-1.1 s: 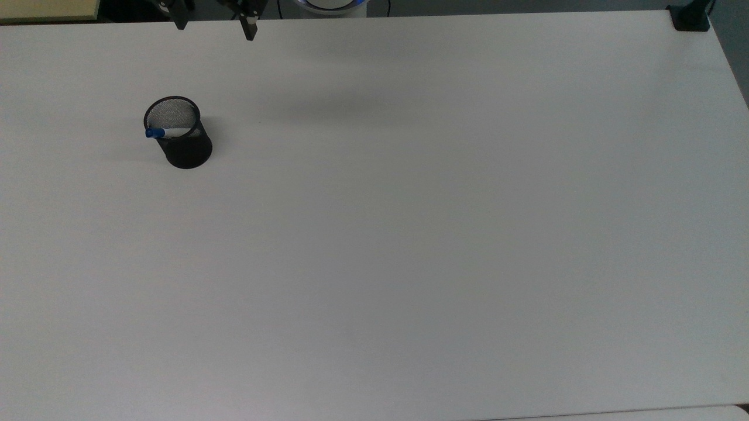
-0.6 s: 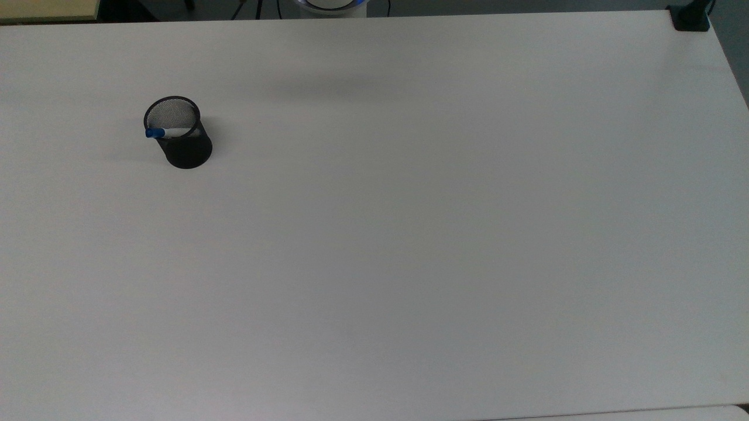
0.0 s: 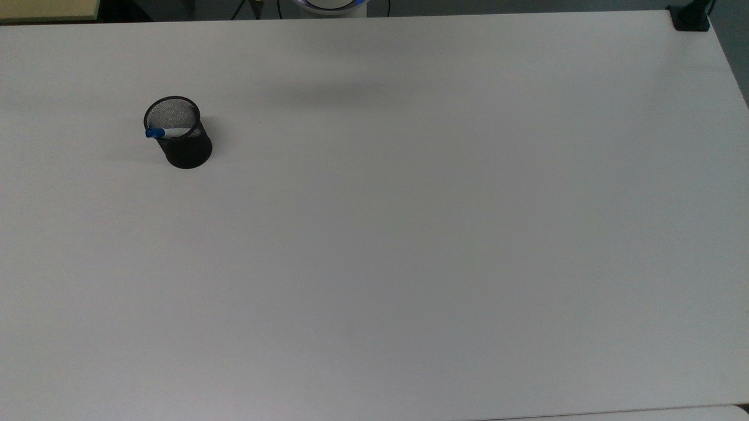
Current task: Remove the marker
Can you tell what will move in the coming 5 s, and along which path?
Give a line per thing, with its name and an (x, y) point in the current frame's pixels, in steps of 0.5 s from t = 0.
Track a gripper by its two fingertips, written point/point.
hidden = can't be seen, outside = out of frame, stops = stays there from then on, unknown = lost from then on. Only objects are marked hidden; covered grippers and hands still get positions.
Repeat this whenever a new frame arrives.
blue and white marker: (176, 133) (176, 133) (176, 133) (176, 133) (176, 133) (169, 131) (178, 123) (203, 110) hidden hidden (366, 139)
black mesh pen cup: (178, 132) (178, 132) (178, 132) (178, 132) (178, 132) (167, 129) (160, 126) stops
gripper: (194, 10)/(256, 14) (151, 69)/(208, 79) (109, 101)/(161, 112) (114, 115)/(160, 125) (129, 134)/(163, 141) (144, 139)/(154, 141) (125, 120)/(136, 121) (176, 105)/(188, 107) (340, 128)/(350, 127) (352, 150)/(363, 149) (321, 154)/(364, 156)

